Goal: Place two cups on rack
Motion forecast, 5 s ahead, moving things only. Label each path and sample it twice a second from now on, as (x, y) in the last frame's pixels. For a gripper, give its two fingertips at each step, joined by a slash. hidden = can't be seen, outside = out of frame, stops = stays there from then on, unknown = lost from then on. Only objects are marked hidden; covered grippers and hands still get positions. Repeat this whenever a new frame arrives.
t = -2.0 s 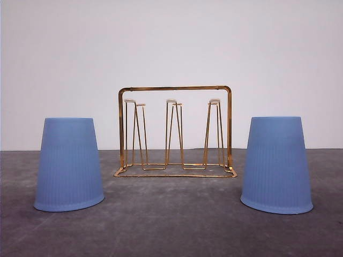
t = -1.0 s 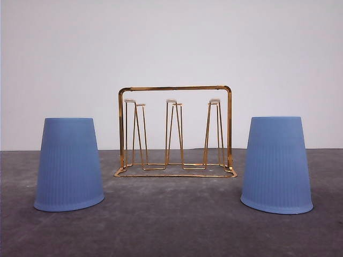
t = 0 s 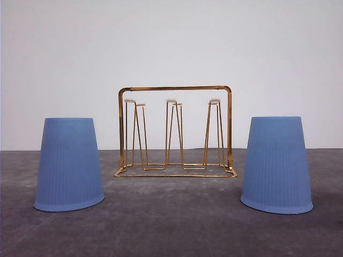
blue ribbed cup: (69, 164) (69, 164) (74, 161) (79, 158) (81, 162) (83, 166) (82, 164) (76, 138) (88, 75) (104, 62) (122, 103)
robot's left gripper: outside (25, 110)/(64, 91) (63, 145)/(96, 136) (65, 134)/(88, 127) (56, 88)/(92, 77) (66, 145)/(105, 137) (78, 162)/(103, 158) (67, 133)/(92, 130) (83, 49)/(104, 44) (100, 60)/(119, 57) (114, 105)/(133, 103)

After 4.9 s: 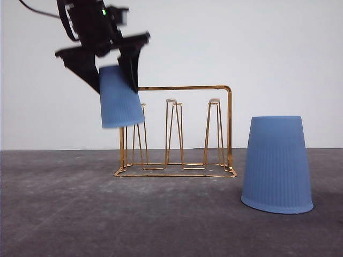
blue ribbed cup: (120, 97) (128, 126) stops
blue ribbed cup: (277, 165) (277, 165) (277, 165) (277, 165) (277, 165) (275, 163) (263, 90) (228, 71) (217, 115) (216, 126) (216, 126)
robot's left gripper: (113, 96)/(132, 94) (118, 127)/(145, 124) (97, 89)/(124, 85) (57, 68)/(83, 56) outside/(15, 74) outside/(13, 77) outside/(13, 77) outside/(13, 77) outside/(13, 77) outside/(14, 77) outside/(12, 79)
robot's right gripper: outside outside outside outside (288, 86)/(316, 104) (251, 158)/(270, 164) (246, 95)/(264, 103) (207, 59)/(223, 65) (196, 120)/(218, 125) (196, 112)/(223, 118) (237, 76)/(266, 85)

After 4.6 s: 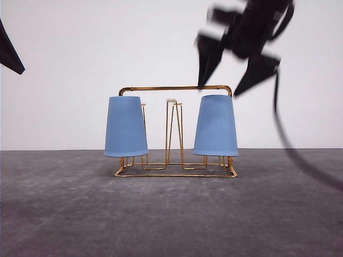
robot's left gripper: outside/(14, 77) outside/(12, 78) outside/(12, 78) (11, 73)/(11, 73) (9, 66)/(9, 66) outside outside outside stops
robot's right gripper: (199, 90)/(225, 98) (246, 76)/(275, 86) (278, 77)/(307, 89) (293, 78)/(293, 78) (292, 78)/(293, 78) (292, 78)/(293, 78) (292, 78)/(292, 78) (292, 78)/(293, 78) (297, 79)/(298, 79) outside outside

